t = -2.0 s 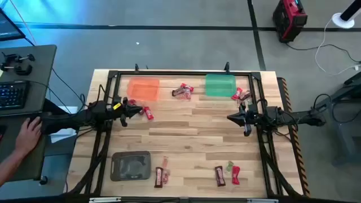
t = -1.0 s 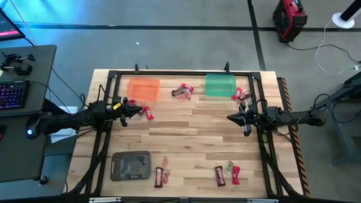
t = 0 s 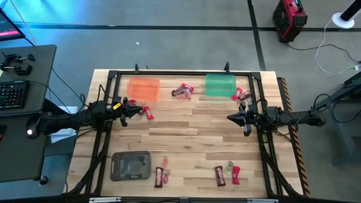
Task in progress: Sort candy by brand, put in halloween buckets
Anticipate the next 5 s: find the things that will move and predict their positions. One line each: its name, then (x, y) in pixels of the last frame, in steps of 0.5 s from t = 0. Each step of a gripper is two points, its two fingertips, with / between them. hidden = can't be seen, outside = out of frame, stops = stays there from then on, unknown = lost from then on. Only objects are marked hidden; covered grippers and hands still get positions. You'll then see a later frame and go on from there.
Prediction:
robot's right gripper: (227, 117)/(227, 117) (227, 117)/(227, 117) (239, 100)/(239, 100) (237, 159)/(238, 158) (236, 170)/(242, 166) (235, 170)/(239, 166) (238, 169)/(239, 168) (237, 169)/(239, 167) (243, 183)/(243, 174) (239, 180)/(238, 170) (238, 177)/(237, 171)

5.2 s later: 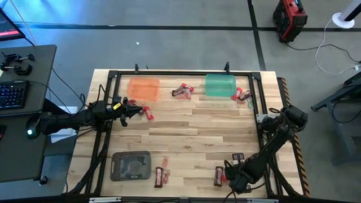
red candy bar: (229, 176) (230, 155) (222, 91) (223, 79) (222, 83) (221, 87) (221, 91) (219, 91) stops
robot's right gripper: (237, 176)/(237, 175) (235, 156)/(235, 156) (228, 94)/(228, 94) (226, 88)/(226, 88) (224, 88)/(227, 86) (236, 82)/(242, 82) (240, 83)/(245, 84) (236, 84)/(241, 85) (238, 84)/(243, 85) (238, 85)/(242, 88) (240, 88)/(244, 91)

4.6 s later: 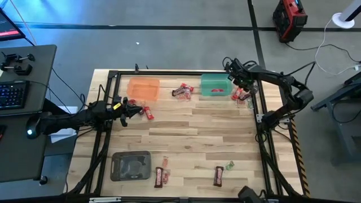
red candy bar: (237, 94) (237, 94) (236, 95) (237, 94) (236, 82) (227, 82) (219, 85) stops
robot's right gripper: (239, 86)/(243, 89) (239, 89)/(243, 93) (237, 90)/(241, 93) (238, 90)/(240, 91) (242, 75)/(243, 75) (221, 76)/(223, 77) (213, 74)/(219, 75) (185, 75)/(191, 73) (183, 81)/(189, 79) (186, 86)/(192, 83) (189, 87)/(192, 81)

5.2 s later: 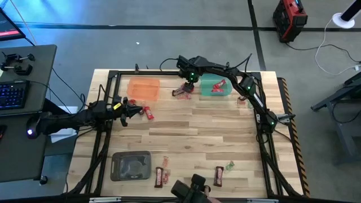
red candy bar: (187, 87) (188, 87) (187, 84) (200, 78) (213, 76) (211, 82) stops
robot's right gripper: (189, 87)/(192, 81) (188, 91)/(191, 85) (190, 87)/(190, 86) (200, 78)/(200, 77) (215, 81)/(216, 81) (215, 87)/(220, 83) (215, 106)/(220, 102) (221, 158)/(229, 159) (215, 172)/(224, 172) stops

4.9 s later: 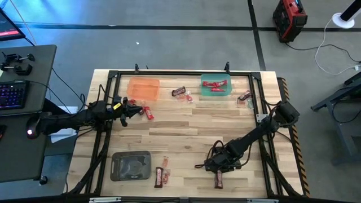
red candy bar: (148, 113) (148, 113) (148, 113) (148, 113) (148, 113) (148, 113) (150, 114) (173, 99) (196, 85) (207, 80) (204, 85)
robot's left gripper: (142, 108)/(142, 108) (142, 108)/(142, 108) (135, 95)/(135, 95) (150, 108)/(152, 112) (149, 116)/(157, 117) (146, 115)/(154, 115) (151, 117)/(153, 118) (165, 109)/(165, 109) (196, 87)/(196, 87) (206, 78)/(207, 79) (190, 81)/(194, 85)
robot's right gripper: (215, 173)/(223, 172) (225, 151)/(233, 150) (216, 128)/(223, 128) (216, 113)/(223, 111) (217, 110)/(223, 106) (215, 109)/(221, 105) (215, 108)/(221, 105) (209, 101)/(214, 99) (212, 82)/(216, 81) (213, 79)/(217, 78) (213, 78)/(218, 77)

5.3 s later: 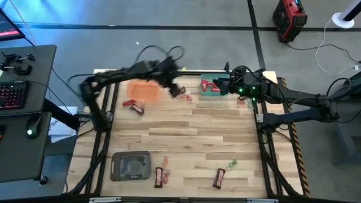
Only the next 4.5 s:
dark red wrapped candy: (129, 103) (129, 103) (129, 103) hidden (129, 103) hidden hidden hidden hidden (180, 101)
robot's left gripper: (171, 85)/(175, 90) (124, 100)/(130, 104) (129, 104)/(134, 108) (135, 109)/(140, 113) (122, 101)/(128, 104) (123, 101)/(129, 104) (124, 103)/(129, 106) (125, 105)/(125, 105) (134, 105)/(135, 105) (181, 107)/(182, 108)

